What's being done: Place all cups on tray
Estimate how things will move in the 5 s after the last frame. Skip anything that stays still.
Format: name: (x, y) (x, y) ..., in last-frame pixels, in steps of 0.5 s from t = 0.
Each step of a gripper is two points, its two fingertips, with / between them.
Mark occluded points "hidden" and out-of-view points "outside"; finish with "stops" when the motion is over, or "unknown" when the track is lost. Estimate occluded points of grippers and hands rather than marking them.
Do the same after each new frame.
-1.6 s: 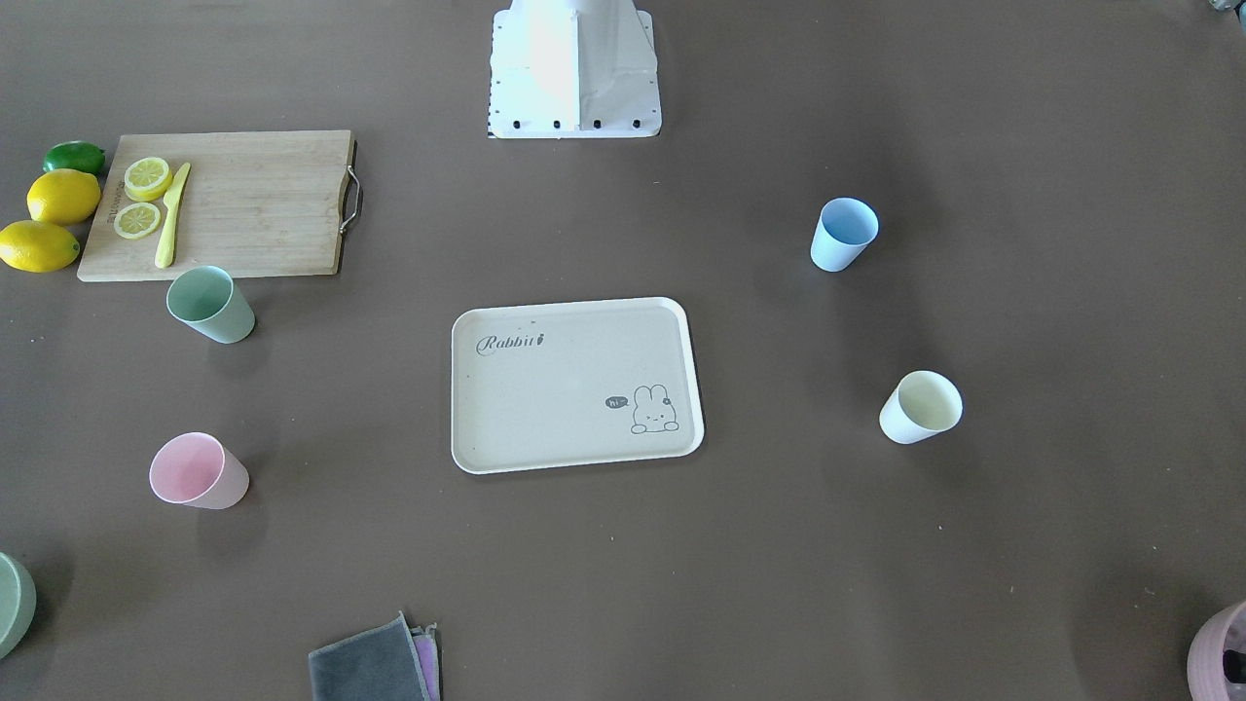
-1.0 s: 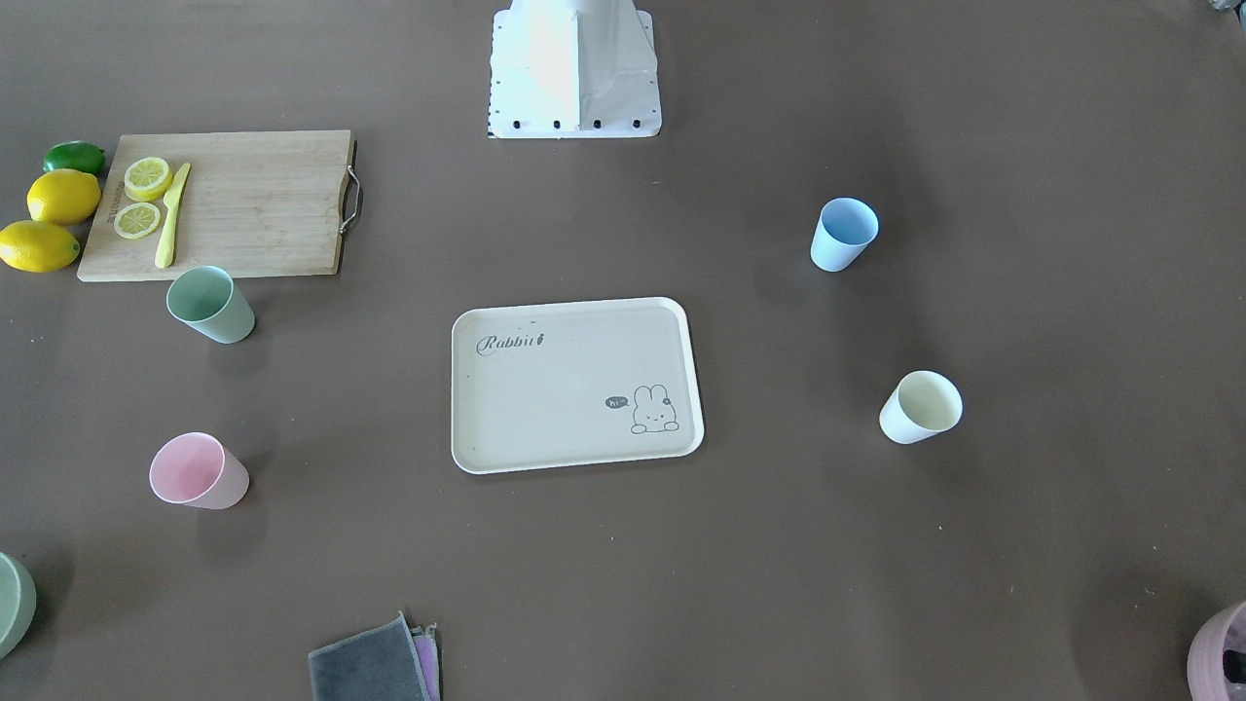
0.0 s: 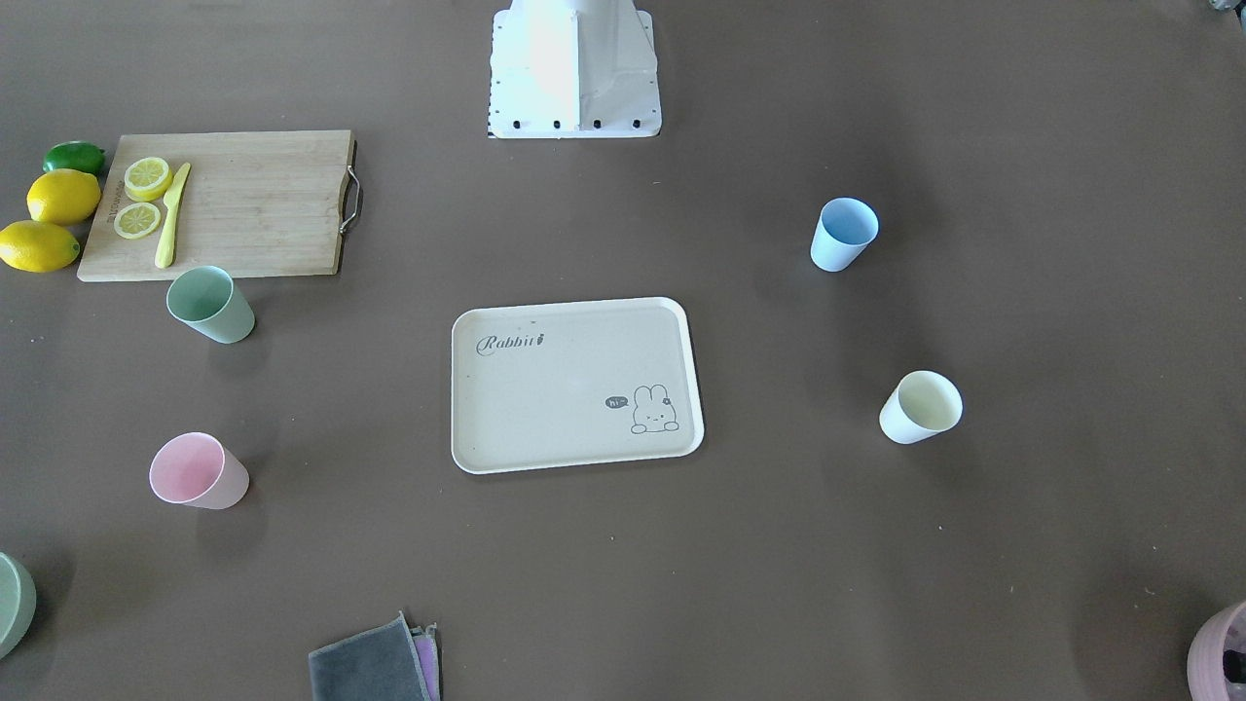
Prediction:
robot's left gripper: outside outside outside outside outside outside/(1242, 272) (1172, 269)/(1108, 263) (1061, 236)/(1001, 228) (1019, 223)/(961, 215) (1006, 223)/(949, 214) (1005, 225)/(948, 216)
robot's right gripper: outside outside outside outside outside outside outside outside (114, 301)/(38, 303) (174, 307)/(100, 311) (200, 302)/(127, 308)

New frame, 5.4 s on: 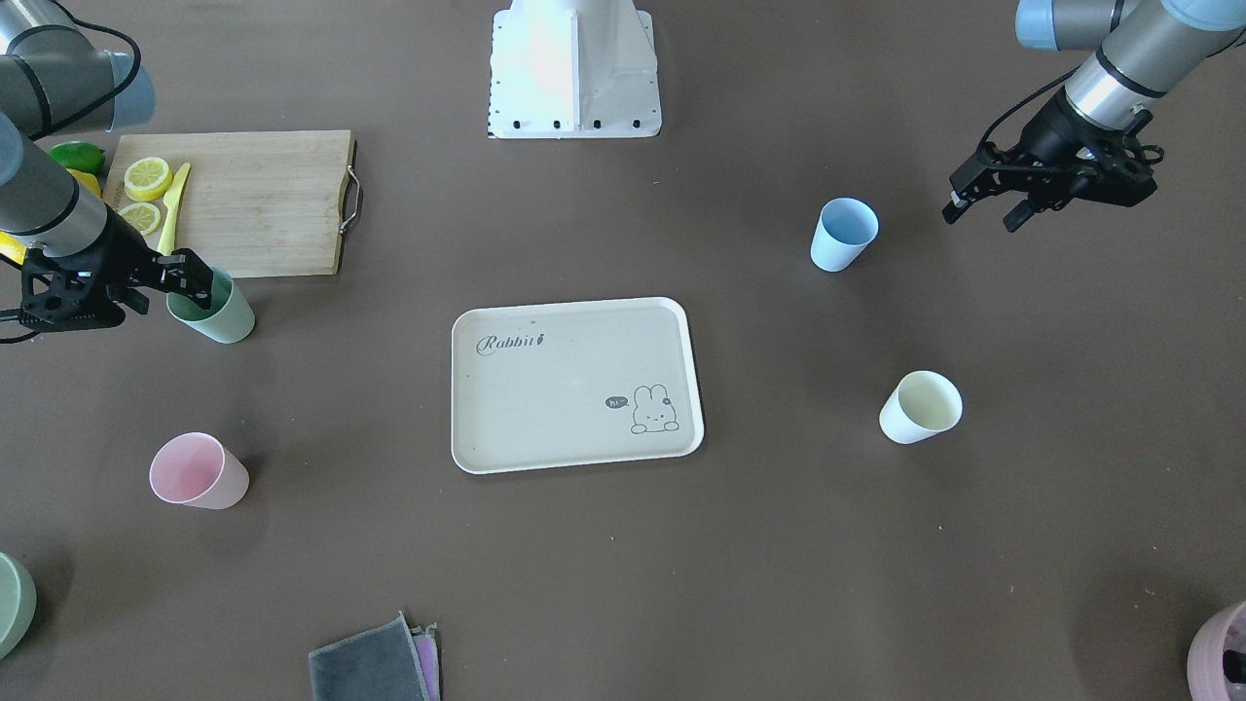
green cup: (210, 304) (221, 300) (236, 296) (300, 295) (352, 297) (389, 304) (426, 312) (456, 315) (482, 317) (493, 323) (496, 327)
blue cup: (843, 234) (843, 234) (843, 234) (843, 234) (843, 234) (843, 234) (843, 234) (842, 226) (841, 216) (838, 216) (787, 228)
robot's left gripper: (1004, 227)/(947, 218) (1003, 228)/(946, 219) (1001, 228)/(944, 219) (964, 228)/(907, 217) (917, 228)/(861, 217) (897, 233)/(845, 223) (882, 234)/(836, 225) (858, 233)/(850, 232) (861, 221)/(859, 220) (857, 223)/(856, 223) (834, 229)/(832, 229)
robot's right gripper: (211, 302)/(145, 307) (191, 309)/(183, 310) (212, 301)/(210, 302) (272, 302)/(269, 302) (344, 300)/(342, 300) (393, 300)/(390, 300) (411, 313)/(409, 313) (429, 323)/(427, 323) (457, 320)/(455, 320) (472, 327)/(470, 327) (487, 331)/(468, 331)

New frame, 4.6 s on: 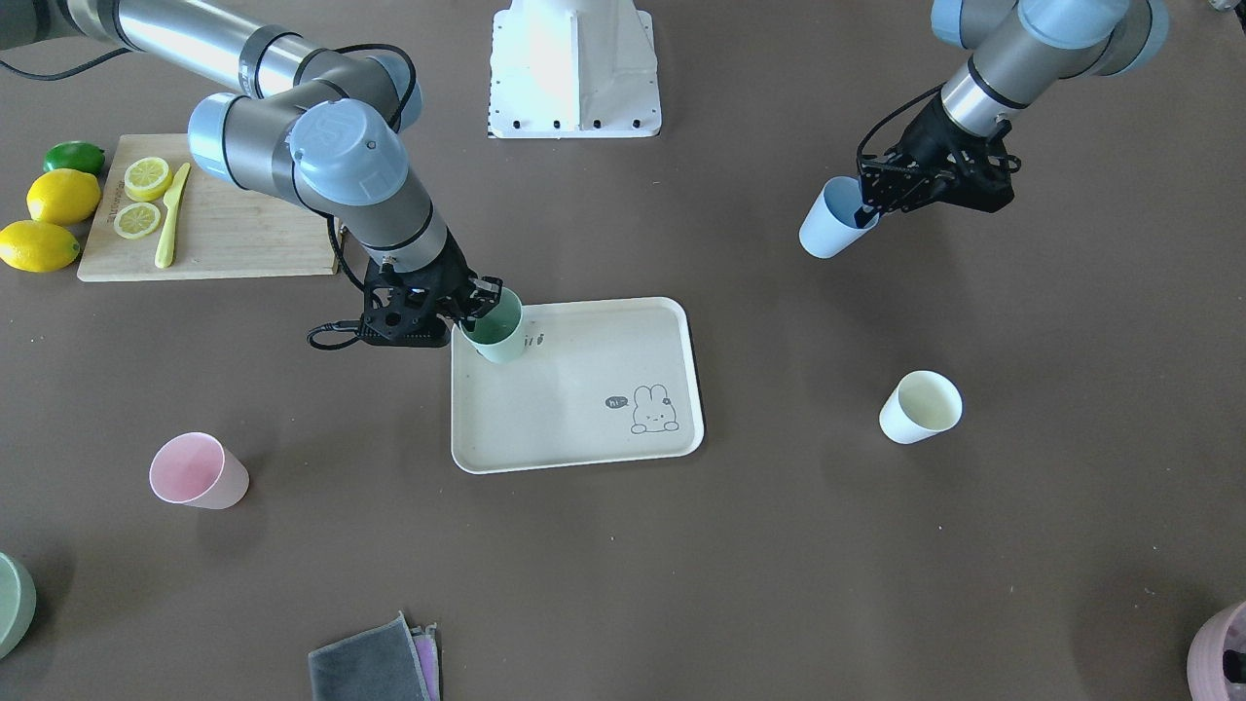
blue cup: (837, 216) (770, 232) (703, 248) (653, 264) (647, 282) (642, 300) (638, 315) (637, 320) stops
robot's left gripper: (853, 225)/(852, 225) (818, 232)/(816, 231) (722, 239)/(720, 239) (665, 274)/(663, 274) (662, 300)/(661, 300) (663, 308)/(661, 308) (664, 308)/(662, 308) (662, 311)/(660, 311) (659, 321)/(656, 321) (685, 317)/(631, 319) (694, 311)/(627, 312)
robot's right gripper: (474, 332)/(471, 331) (490, 325)/(461, 325) (458, 325)/(384, 325) (344, 368)/(261, 372) (204, 395)/(116, 401) (162, 433)/(73, 438) (166, 459)/(80, 463) (166, 466)/(80, 470) (171, 465)/(86, 470) (184, 463)/(103, 468) (180, 462)/(148, 464)

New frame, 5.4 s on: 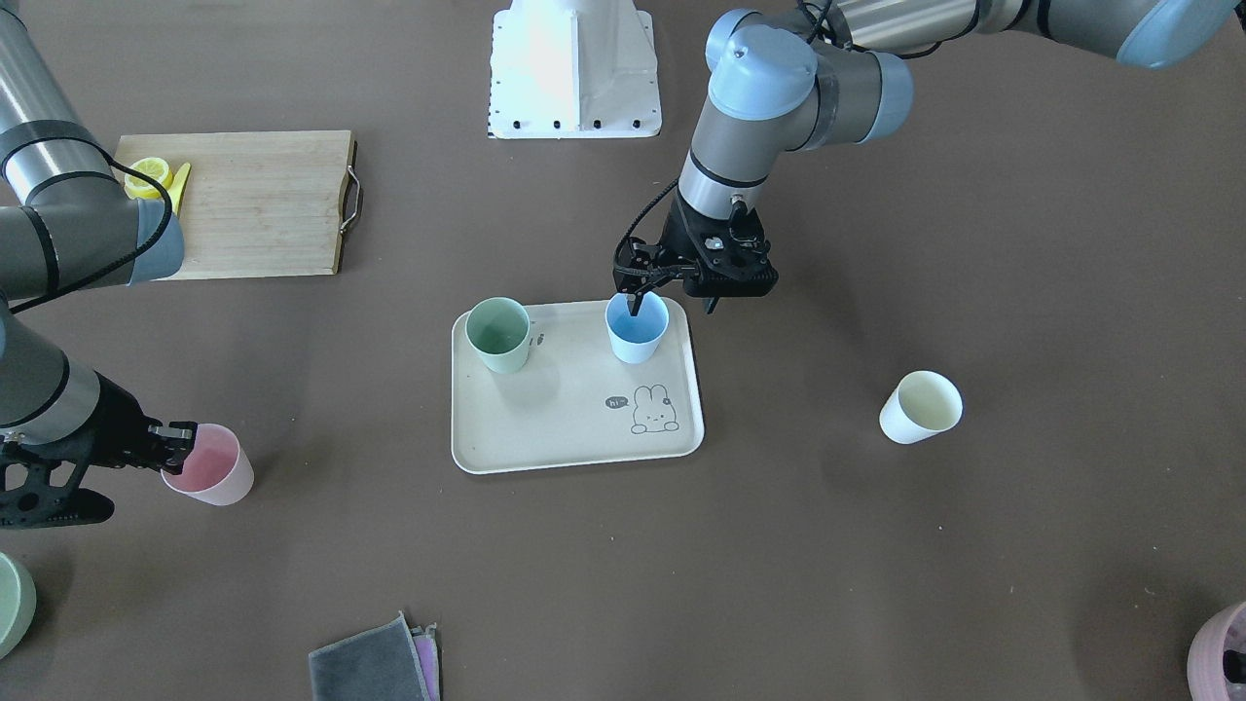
pink cup: (206, 463) (273, 451) (339, 439) (404, 425) (464, 407) (490, 401) (498, 401) stops
cream cup: (921, 407) (921, 407) (921, 407) (921, 407) (921, 407) (921, 407) (919, 406) (912, 403) (887, 396) (861, 388) (739, 379)
robot's left gripper: (705, 304)/(635, 305) (772, 318)/(699, 316) (942, 367)/(859, 356) (1012, 414)/(934, 399) (1018, 421)/(943, 409) (993, 415)/(928, 406) (959, 414)/(919, 408) (934, 413)/(931, 413) (938, 400)/(936, 400) (907, 394)/(904, 394) (759, 379)/(757, 379)
robot's right gripper: (179, 466)/(175, 466) (191, 455)/(187, 456) (286, 443)/(282, 444) (385, 423)/(382, 423) (447, 402)/(444, 401) (467, 395)/(464, 395) (471, 398)/(468, 398) (477, 394)/(474, 394) (478, 399)/(475, 399) (495, 409)/(448, 407) (455, 408)/(376, 404)

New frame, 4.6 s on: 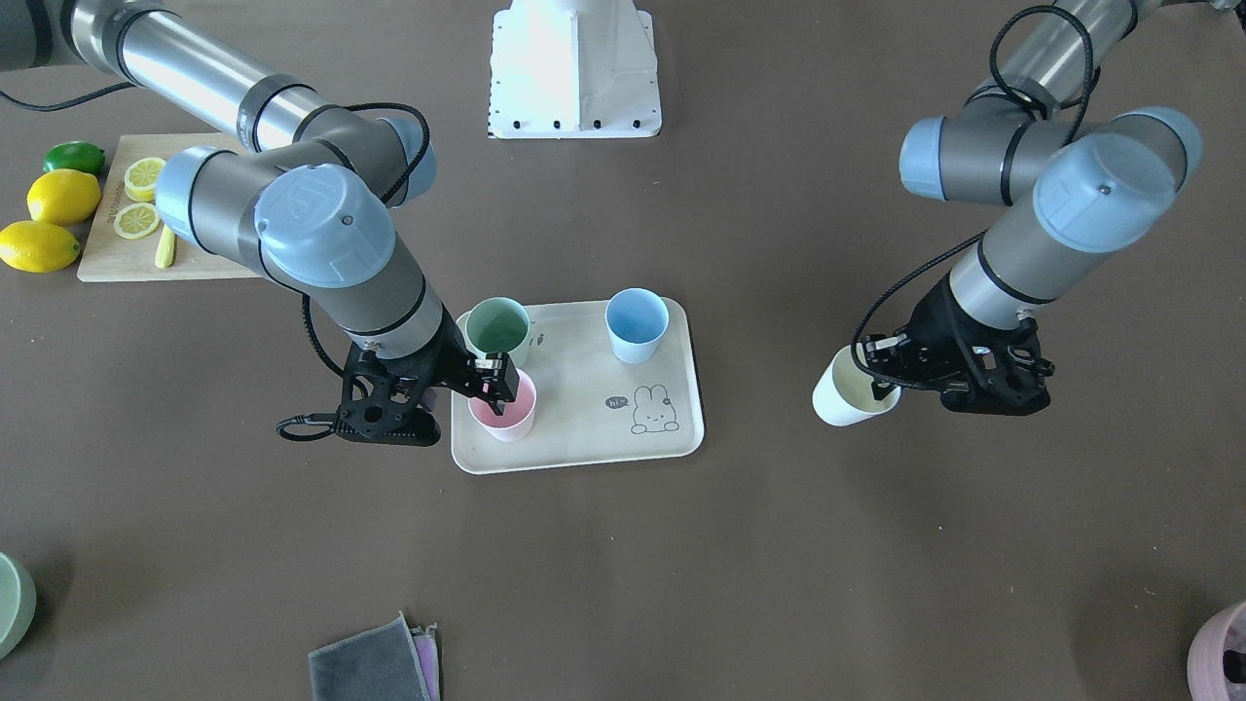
cream cup: (855, 386) (699, 377) (664, 382) (646, 387) stops
robot's left gripper: (880, 392)/(878, 392) (721, 379)/(719, 379) (672, 387)/(670, 387) (668, 385)/(661, 385) (756, 384)/(684, 382) (1000, 390)/(915, 374) (1179, 361)/(1093, 355) outside outside outside outside
robot's right gripper: (497, 408)/(438, 405) (423, 408)/(343, 405) (318, 412)/(237, 412) (257, 411)/(175, 413) (172, 397)/(89, 401) (9, 348)/outside outside outside stops

